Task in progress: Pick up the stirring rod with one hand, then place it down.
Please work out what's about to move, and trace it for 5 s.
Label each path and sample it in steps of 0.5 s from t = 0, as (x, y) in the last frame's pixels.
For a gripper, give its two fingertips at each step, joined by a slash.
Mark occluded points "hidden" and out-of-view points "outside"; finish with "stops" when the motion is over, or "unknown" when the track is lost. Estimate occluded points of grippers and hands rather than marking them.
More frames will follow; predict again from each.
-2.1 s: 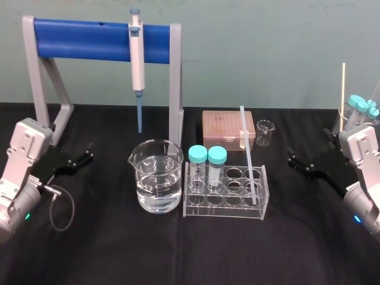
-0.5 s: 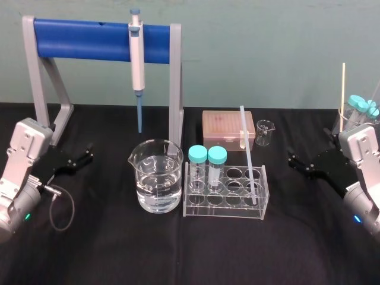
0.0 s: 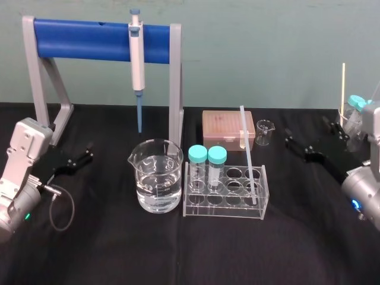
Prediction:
translucent white stirring rod: (248, 155) (248, 155) (248, 155) (248, 155) (248, 155) (248, 155) (249, 155) (251, 155) (251, 152) (249, 146) (251, 137)
robot's right gripper: (283, 128)/(316, 119) (251, 116)/(281, 110) (230, 119)/(260, 110) (225, 124)/(255, 116) (223, 127)/(252, 118) (225, 126)/(250, 119) (233, 124)/(243, 121) (238, 123)/(241, 123) (238, 121)/(241, 120) (234, 115)/(237, 115) (237, 107)/(240, 105)

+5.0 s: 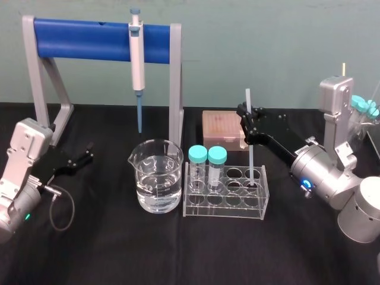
translucent white stirring rod: (251, 137) (261, 101) (273, 90) (284, 79) (284, 81) (282, 84) (282, 85) (282, 85) (281, 87) (276, 99) (269, 115)
robot's right gripper: (237, 107)/(240, 105) (250, 67)/(253, 66) (273, 37)/(277, 36) (277, 43)/(280, 42) (275, 45)/(279, 44) (273, 48)/(276, 47) (273, 49)/(276, 48) (273, 49)/(276, 48) (273, 50)/(276, 49) (267, 63)/(270, 61) (258, 82)/(261, 81)

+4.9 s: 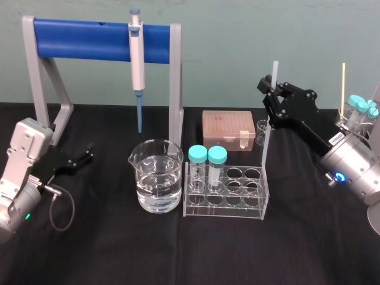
translucent white stirring rod: (270, 113) (265, 123) (262, 129) (258, 134) (256, 138) (254, 139) (253, 143) (253, 147) (253, 152) (251, 152) (246, 155)
robot's right gripper: (259, 79)/(262, 78) (254, 90)/(256, 89) (252, 95)/(254, 93) (247, 103)/(249, 102) (245, 110)/(247, 108) (244, 108)/(246, 107) (243, 113)/(245, 112) (242, 120)/(245, 119) (242, 123)/(244, 121) (240, 123)/(245, 120) (232, 124)/(250, 116)

